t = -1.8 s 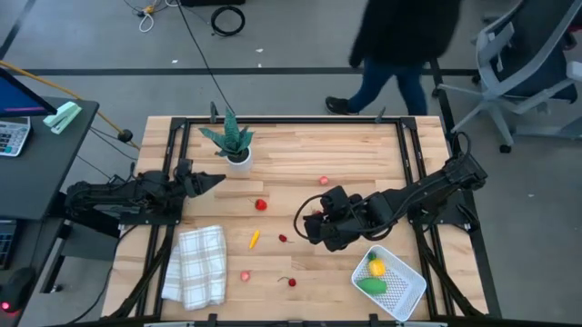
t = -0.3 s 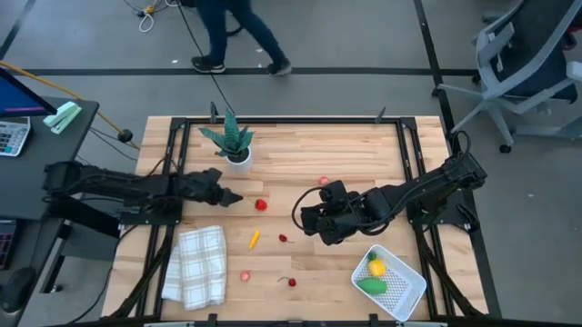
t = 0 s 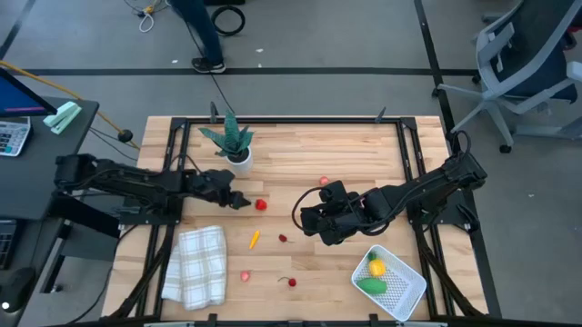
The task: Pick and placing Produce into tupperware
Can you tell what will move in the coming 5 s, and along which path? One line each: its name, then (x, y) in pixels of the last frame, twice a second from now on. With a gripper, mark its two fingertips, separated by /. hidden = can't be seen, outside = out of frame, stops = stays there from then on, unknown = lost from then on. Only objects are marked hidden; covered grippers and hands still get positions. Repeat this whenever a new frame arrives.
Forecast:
red strawberry: (261, 204) (261, 204) (261, 204) (261, 204) (261, 204) (261, 204) (272, 219) (283, 239) (328, 257) (376, 270) (370, 273)
robot's left gripper: (245, 202)/(252, 204) (251, 202)/(258, 204) (252, 200)/(257, 202) (252, 201)/(256, 202) (252, 201)/(256, 203) (254, 202)/(254, 202) (266, 207)/(267, 208) (276, 233)/(276, 233) (322, 254)/(322, 254) (380, 270)/(380, 270) (363, 271)/(364, 272)
robot's right gripper: (306, 211)/(318, 206) (306, 212)/(319, 207) (306, 212)/(319, 207) (306, 212)/(319, 207) (306, 212)/(319, 207) (306, 212)/(319, 207) (307, 211)/(320, 206) (344, 204)/(358, 197) (361, 189)/(372, 179) (393, 147)/(404, 142) (386, 152)/(397, 144)

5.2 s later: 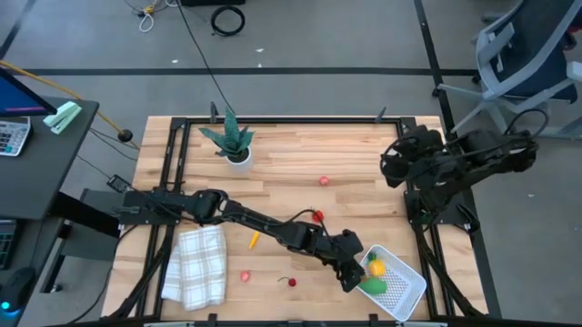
robot's left gripper: (363, 270)/(364, 273) (359, 281)/(360, 286) (284, 244)/(285, 249) (266, 227)/(267, 233) (246, 204)/(247, 209) (206, 172)/(209, 179) (191, 181)/(197, 188) stops
robot's right gripper: (381, 155)/(392, 147) (371, 172)/(382, 161) (361, 195)/(371, 184) (327, 212)/(336, 201) (315, 214)/(324, 204) (310, 214)/(319, 204) (309, 218)/(317, 208) (307, 214)/(315, 205) (310, 215)/(315, 210) (311, 214)/(313, 212) (311, 220)/(316, 214)

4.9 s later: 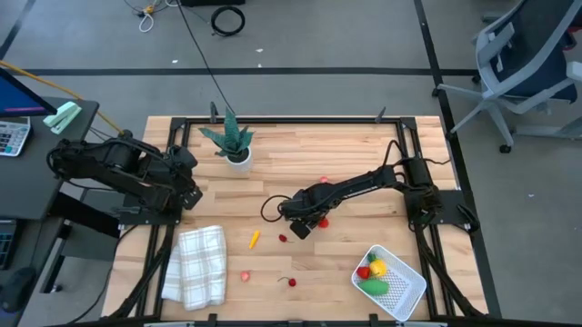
red strawberry: (323, 223) (325, 225) (325, 225) hidden hidden hidden hidden (391, 304) stops
robot's left gripper: (195, 183)/(199, 188) (195, 183)/(199, 188) (196, 183)/(200, 188) (196, 183)/(200, 188) (199, 183)/(203, 188) (203, 183)/(208, 187) (203, 183)/(207, 187) (208, 190)/(213, 197) (262, 218)/(263, 230) (287, 236)/(287, 246) (294, 237)/(293, 248)
robot's right gripper: (311, 220)/(315, 215) (313, 225)/(317, 220) (315, 222)/(315, 222) (317, 223)/(317, 223) (371, 268)/(371, 268) (392, 294)/(392, 294) (387, 296)/(392, 294) (352, 250)/(360, 245) (331, 203)/(339, 199) (330, 195)/(338, 191) (330, 195)/(338, 191)

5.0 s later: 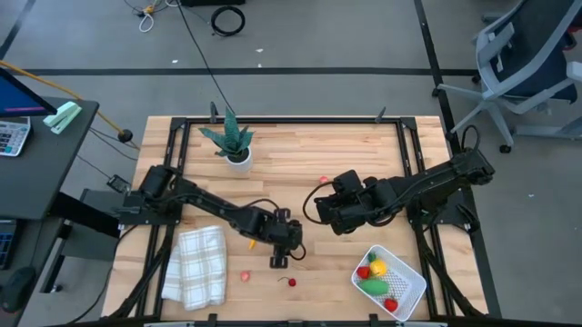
dark red cherry: hidden hidden hidden hidden (372, 263) (365, 278) (362, 278) (359, 278) stops
robot's left gripper: (294, 237)/(293, 248) (293, 239)/(293, 245) (313, 255)/(313, 255) (363, 237)/(363, 237) (377, 253)/(377, 253) (371, 272)/(371, 273) (363, 270)/(364, 273) (370, 267)/(369, 276) (319, 257)/(317, 265) (273, 223)/(272, 228) (261, 222)/(261, 226)
robot's right gripper: (330, 195)/(338, 191) (330, 195)/(338, 191) (344, 177)/(352, 173) (375, 144)/(383, 142) (376, 145)/(384, 142) (372, 147)/(380, 144) (372, 148)/(380, 145) (370, 161)/(377, 157) (357, 216)/(361, 209) (334, 215)/(340, 204) (319, 187)/(332, 179)

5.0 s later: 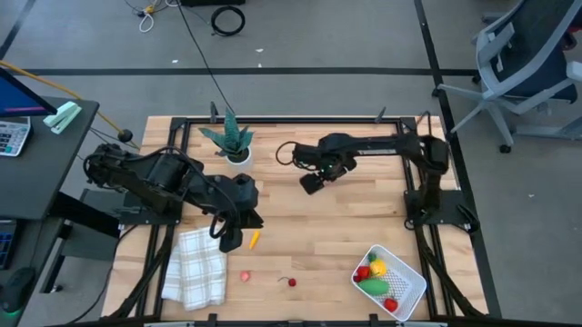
robot's right gripper: (319, 187)/(332, 179) (316, 187)/(327, 181) (317, 178)/(328, 173) (317, 177)/(328, 172) (322, 181)/(332, 176) (318, 179)/(328, 174) (318, 180)/(327, 175) (317, 182)/(318, 181) (321, 235)/(322, 234) (387, 281)/(389, 280) (398, 289)/(409, 282)

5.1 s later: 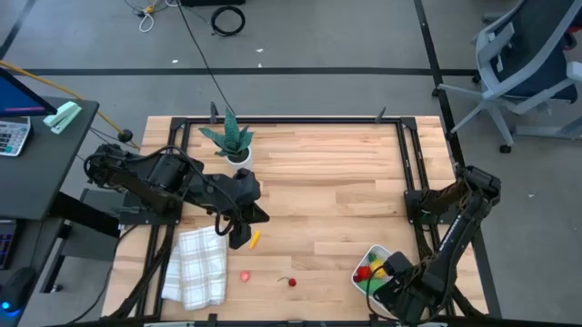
small yellow corn cob: (255, 239) hidden hidden (255, 239) hidden hidden hidden hidden hidden (322, 258) (336, 253)
robot's left gripper: (268, 217)/(268, 219) (263, 242)/(265, 248) (256, 236)/(265, 244) (250, 239)/(258, 246) (248, 243)/(255, 250) (250, 243)/(257, 251) (255, 247)/(258, 250) (258, 248)/(258, 248) (272, 251)/(272, 251) (323, 267)/(323, 267) (335, 261)/(335, 261)
robot's right gripper: (398, 289)/(410, 281) (359, 251)/(369, 243) (347, 225)/(356, 218) (354, 240)/(362, 231) (356, 242)/(363, 233) (355, 240)/(363, 232) (353, 236)/(361, 229) (352, 234)/(360, 227) (352, 234)/(360, 227) (356, 251)/(363, 242) (341, 253)/(347, 244)

